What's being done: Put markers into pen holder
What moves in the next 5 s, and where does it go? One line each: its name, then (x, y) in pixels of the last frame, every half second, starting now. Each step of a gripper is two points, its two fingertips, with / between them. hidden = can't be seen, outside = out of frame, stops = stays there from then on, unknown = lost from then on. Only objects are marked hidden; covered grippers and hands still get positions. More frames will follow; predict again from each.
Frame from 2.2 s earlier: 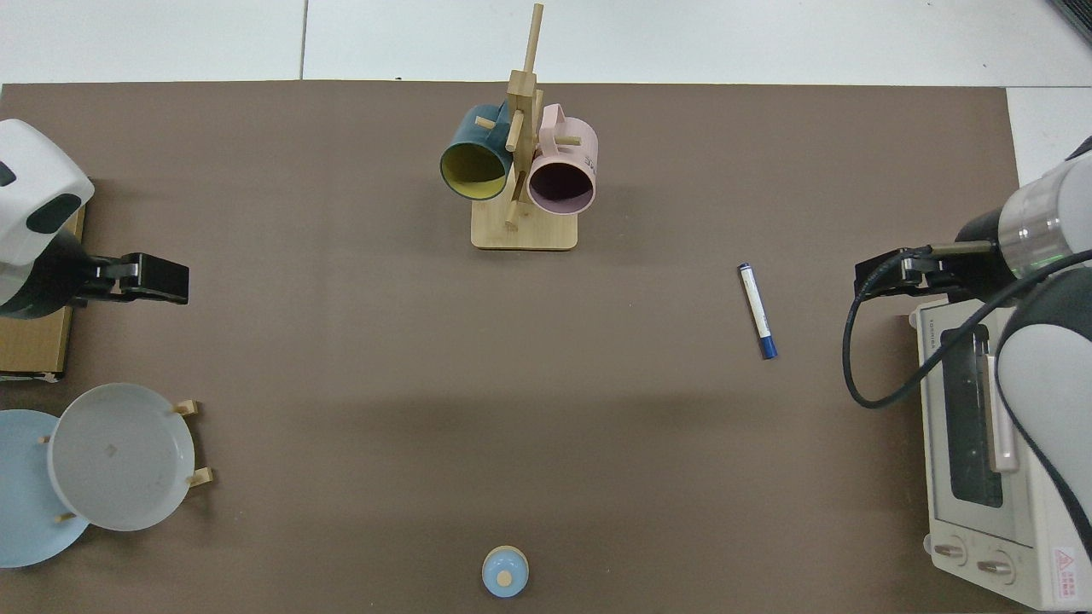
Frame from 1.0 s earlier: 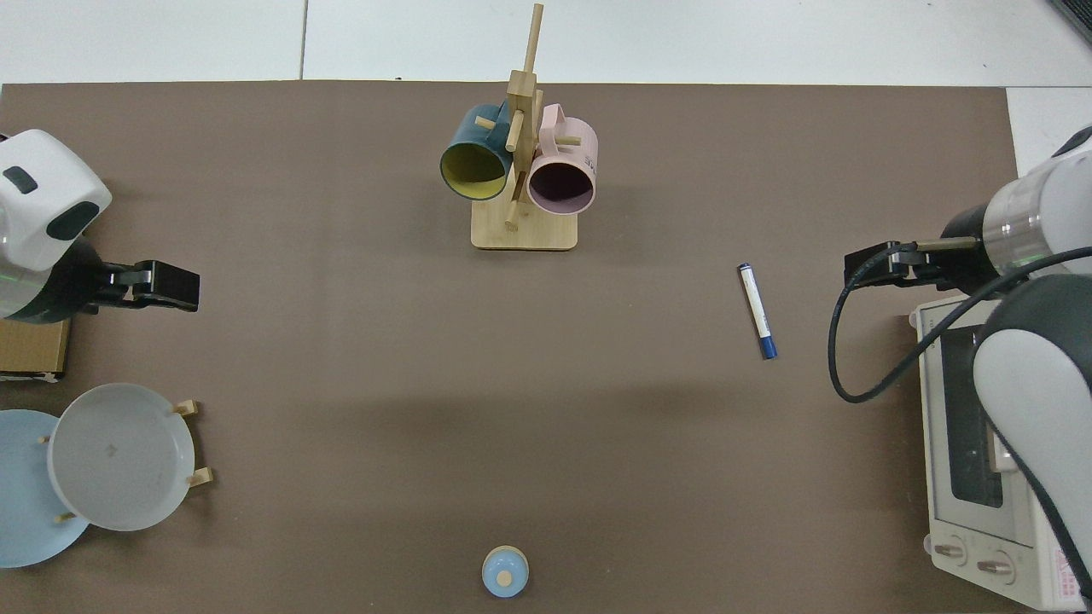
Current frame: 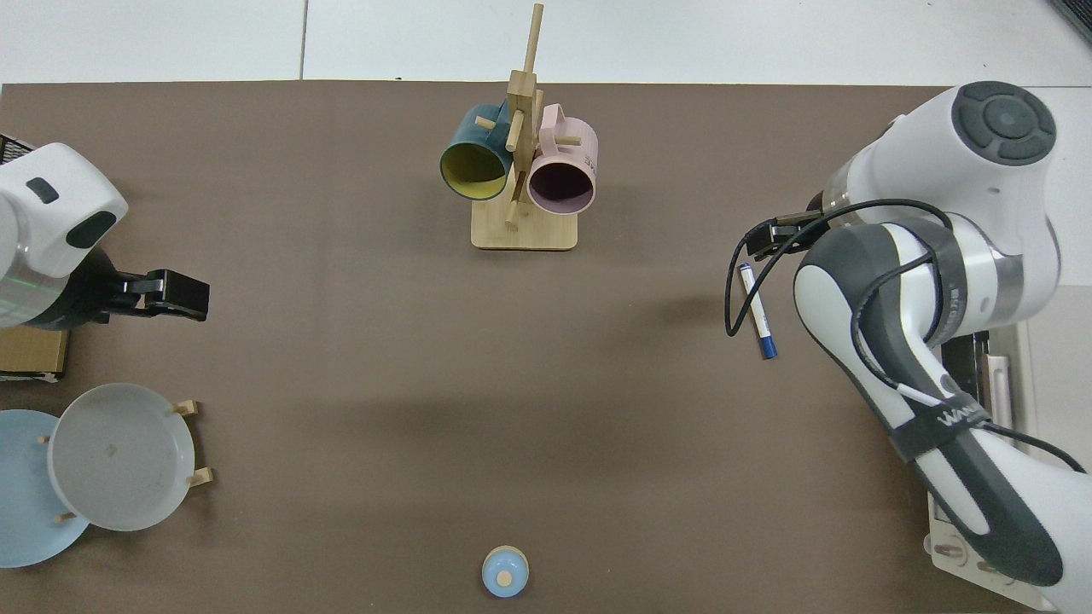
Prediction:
white marker with blue cap: (758, 310) (758, 310) (758, 310) (758, 310) hidden hidden hidden hidden hidden (608, 368) (548, 384)
robot's left gripper: (201, 310)/(110, 313) (203, 314)/(114, 317) (206, 316)/(117, 320) (206, 317)/(117, 320) (206, 317)/(117, 320) (207, 317)/(117, 320) (207, 316)/(118, 319) (225, 310)/(138, 313) (259, 309)/(176, 316) (328, 331)/(247, 324) (390, 383)/(323, 339)
robot's right gripper: (821, 251)/(754, 257) (788, 265)/(728, 277) (787, 265)/(731, 275) (778, 272)/(730, 280) (757, 281)/(733, 286) (752, 277)/(742, 279) (751, 267)/(740, 268) (715, 287)/(702, 288) (672, 309)/(659, 308) (620, 326)/(607, 323) (568, 351)/(555, 344)

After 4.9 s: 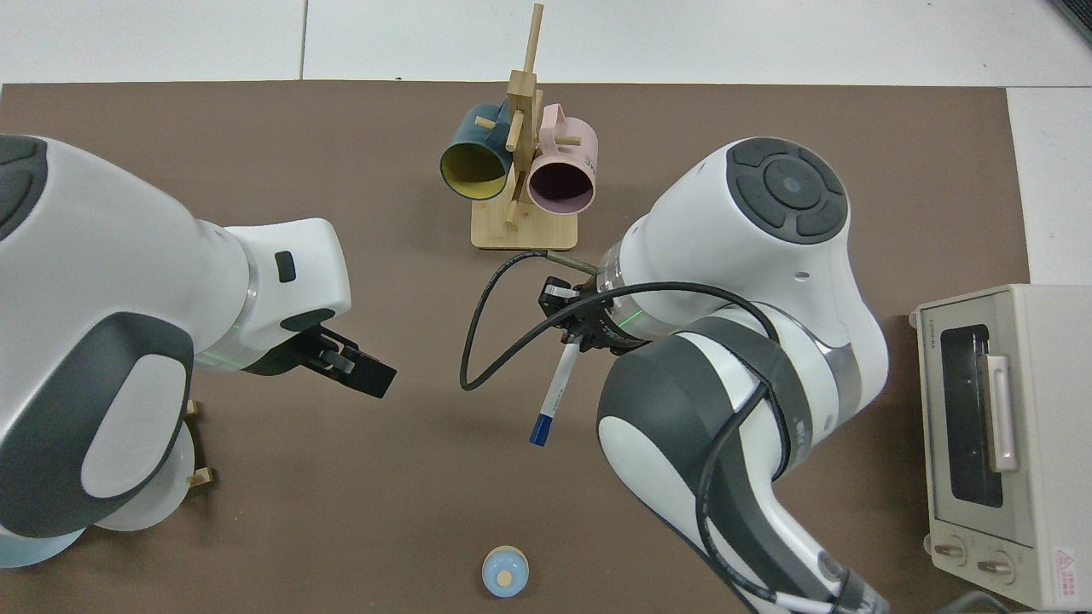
white marker with blue cap: (558, 387) (508, 370) (484, 387) (480, 402) (476, 404) (475, 400) (477, 397) (455, 387) (392, 366) (238, 339) (62, 327)
robot's left gripper: (382, 376)/(311, 338) (447, 421)/(389, 363) (471, 442)/(415, 378) (470, 447)/(421, 391) (462, 446)/(428, 408) (451, 434)/(440, 422) (450, 434)/(440, 423) (441, 429)/(431, 418) (375, 401)/(364, 391) (220, 369)/(206, 361) (14, 367)/(1, 355)
robot's right gripper: (577, 347)/(564, 341) (540, 341)/(530, 331) (518, 365)/(508, 354) (518, 381)/(508, 370) (511, 385)/(502, 373) (509, 384)/(500, 372) (525, 395)/(481, 336) (626, 353)/(558, 311) (826, 291)/(745, 288) (952, 274)/(859, 282) (970, 276)/(877, 282)

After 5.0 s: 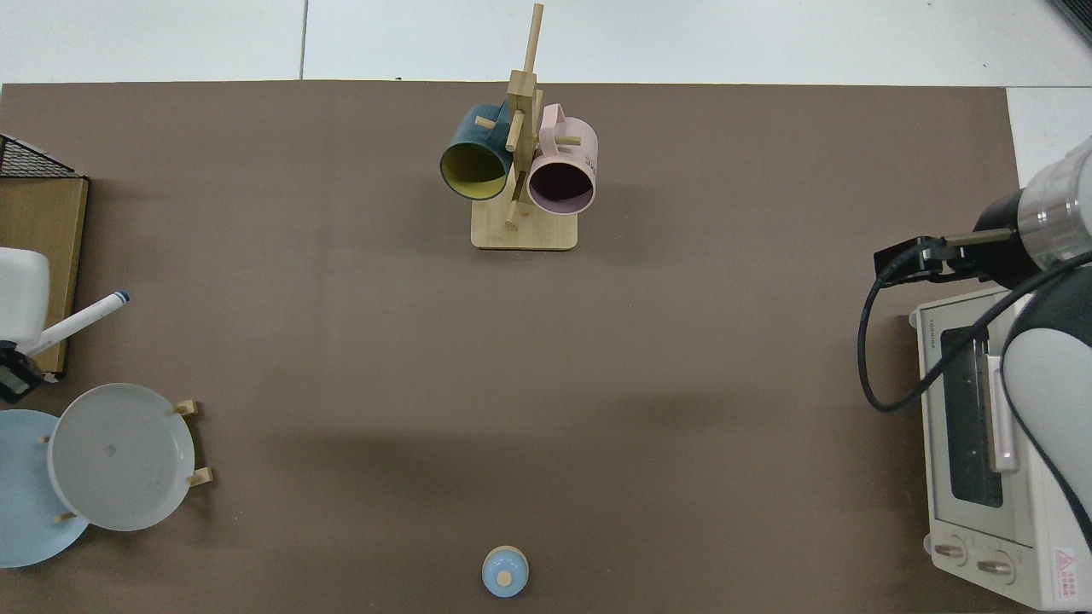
white marker with blue cap: (67, 327) (3, 319) hidden hidden hidden hidden hidden hidden hidden hidden hidden
robot's left gripper: (20, 367)/(6, 355) outside outside outside outside outside outside outside outside outside outside
robot's right gripper: (971, 276)/(878, 282) (975, 276)/(882, 281) (984, 302)/(891, 305) (978, 314)/(887, 315) (966, 314)/(875, 318) stops

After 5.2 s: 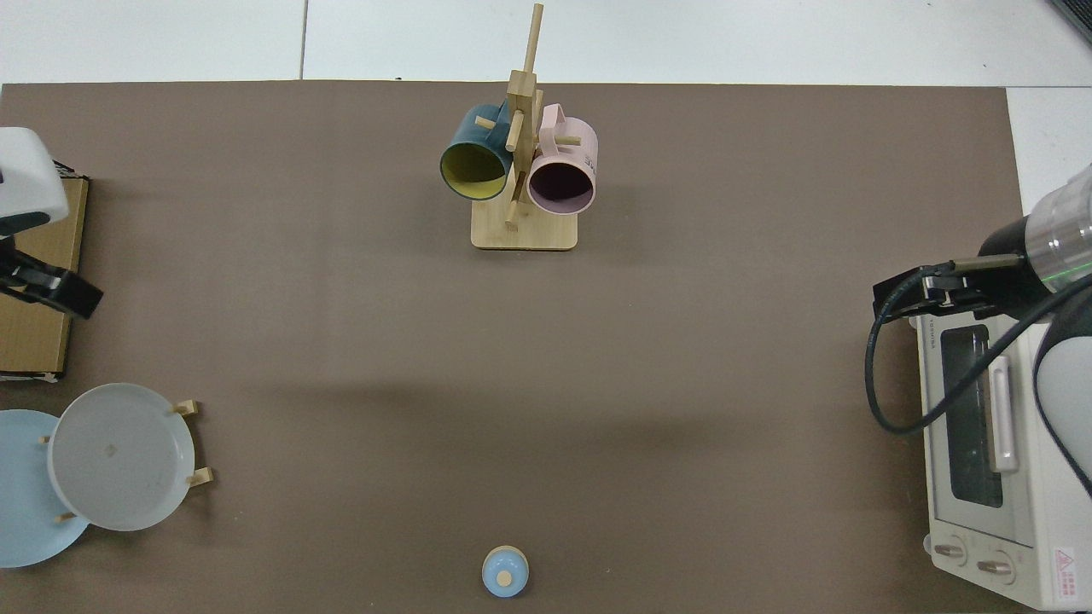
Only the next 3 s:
robot's left gripper: (78, 306)/outside (227, 288)/(131, 306) (265, 293)/(174, 324) (231, 300)/(139, 327) (227, 297)/(135, 322) (186, 312)/(94, 329) (159, 321)/(68, 322)

